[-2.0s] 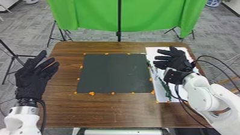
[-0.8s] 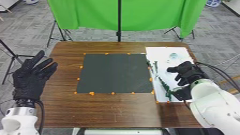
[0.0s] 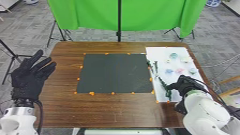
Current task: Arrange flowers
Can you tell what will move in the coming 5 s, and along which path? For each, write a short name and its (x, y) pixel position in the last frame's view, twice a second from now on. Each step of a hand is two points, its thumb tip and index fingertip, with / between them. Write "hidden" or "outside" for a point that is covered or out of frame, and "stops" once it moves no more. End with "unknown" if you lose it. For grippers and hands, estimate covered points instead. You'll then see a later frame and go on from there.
green leafy sprig: (166, 89) (166, 89) (165, 89) (167, 87) (168, 82) (146, 73) (122, 69) (105, 72) (102, 78) (100, 81) (99, 80)
left hand: (55, 64)/(50, 59) (55, 64)/(50, 59) (55, 63)/(50, 59) (54, 63)/(49, 58) (53, 60)/(48, 56) (55, 56)/(50, 51) (59, 49)/(54, 44) (70, 37)/(66, 32) (83, 29)/(79, 23) (87, 29)/(83, 23) (85, 30)/(82, 23)
right hand: (167, 87)/(174, 90) (164, 93)/(170, 95) (164, 94)/(168, 96) (165, 92)/(169, 94) (164, 85)/(169, 87) (141, 74)/(146, 76) (117, 70)/(122, 72) (102, 75)/(106, 76) (102, 80)/(105, 81) (101, 83)/(105, 84) (98, 83)/(103, 84)

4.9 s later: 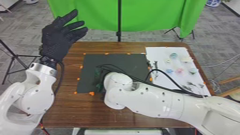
branched sprig with yellow-green buds: (196, 89) (196, 89) (196, 89) hidden hidden (194, 89) (194, 88) (194, 87) (192, 85) (179, 79) (167, 73)
left hand: (87, 29)/(83, 23) (81, 31)/(77, 25) (60, 28)/(54, 21) (53, 51)/(48, 45) (51, 52)/(46, 47) (49, 54)/(44, 48) (49, 55)/(44, 49) (50, 55)/(44, 50) (50, 55)/(44, 50) (48, 55)/(43, 49) (47, 54)/(42, 49)
right hand: (101, 83)/(104, 84) (87, 83)/(96, 86) (81, 76)/(91, 78) (123, 51)/(134, 55) (154, 66)/(164, 71) (185, 82)/(193, 86) (193, 88)/(200, 90) (195, 90)/(200, 92) (194, 91)/(199, 92) (184, 83)/(188, 85) (174, 75)/(178, 78)

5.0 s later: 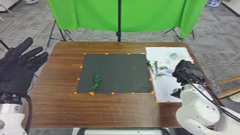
branched sprig with yellow-green buds: (167, 73) (126, 68) (104, 66) (103, 75) (104, 78) (104, 78) (103, 80) stops
left hand: (47, 54)/(42, 49) (51, 50)/(45, 44) (54, 43)/(49, 37) (57, 39)/(53, 33) (58, 40)/(54, 34) (58, 41)/(53, 35) (57, 42)/(52, 36) (56, 43)/(51, 38) (57, 43)/(53, 37) (59, 42)/(54, 36) (60, 41)/(55, 35)
right hand: (174, 75)/(178, 78) (131, 67)/(136, 69) (109, 64)/(114, 66) (109, 73)/(113, 74) (110, 77)/(114, 78) (110, 81)/(114, 82) (108, 83)/(112, 83) (103, 80)/(110, 82) (96, 81)/(102, 83) (97, 84)/(102, 84) (101, 84)/(105, 84)

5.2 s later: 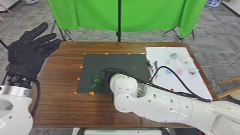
branched sprig with yellow-green buds: (103, 81) (111, 79) (111, 79) stops
dark green forked sprig: (153, 69) (153, 69) hidden hidden hidden (153, 69) (153, 69) (153, 69) (153, 69) (152, 68) (149, 58)
left hand: (60, 42)/(55, 35) (60, 42)/(55, 36) (55, 46)/(50, 41) (50, 51)/(45, 45) (46, 55)/(41, 50) (49, 58)/(44, 53) (50, 56)/(45, 51) (51, 56)/(46, 50) (52, 55)/(47, 50) (52, 55)/(47, 50) (49, 57)/(44, 51)
right hand: (104, 83)/(107, 83) (105, 80)/(109, 82) (111, 70)/(117, 74) (117, 61)/(125, 66) (123, 52)/(133, 58) (154, 60)/(161, 63) (151, 71)/(157, 72) (151, 71)/(156, 71) (151, 71)/(155, 71) (152, 69)/(156, 70) (150, 58)/(155, 60)

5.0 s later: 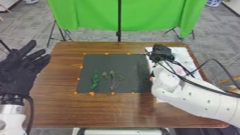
dark green forked sprig: (149, 58) (139, 69) (130, 80) (130, 81) (129, 82) (129, 83) stops
right hand: (150, 58)/(155, 60) (141, 71)/(146, 72) (132, 83)/(136, 84) (127, 81)/(135, 84) (133, 80)/(141, 83) (137, 80)/(145, 84) (135, 86)/(141, 90) (130, 88)/(137, 90) (142, 80)/(149, 83) (161, 72)/(168, 74) (166, 75)/(172, 74)

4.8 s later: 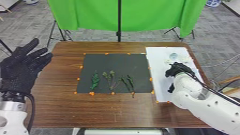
light blue flower: hidden hidden hidden hidden (111, 66) hidden hidden hidden (89, 83) stops
left hand: (51, 55)/(47, 50) (53, 54)/(48, 49) (53, 54)/(48, 49) (52, 51)/(48, 46) (53, 37)/(48, 31) (56, 28)/(51, 21) (59, 21)/(53, 14) (60, 20)/(53, 12) (57, 22)/(51, 15) (52, 35)/(46, 27) (47, 44)/(42, 37)
right hand: (166, 75)/(173, 75) (167, 75)/(172, 73) (166, 73)/(171, 73) (147, 66)/(151, 67) (107, 67)/(110, 65) (91, 65)/(95, 66) (82, 66)/(86, 67) (83, 67)/(87, 68) (83, 64)/(89, 66) (92, 59)/(98, 59) (106, 52)/(115, 53)

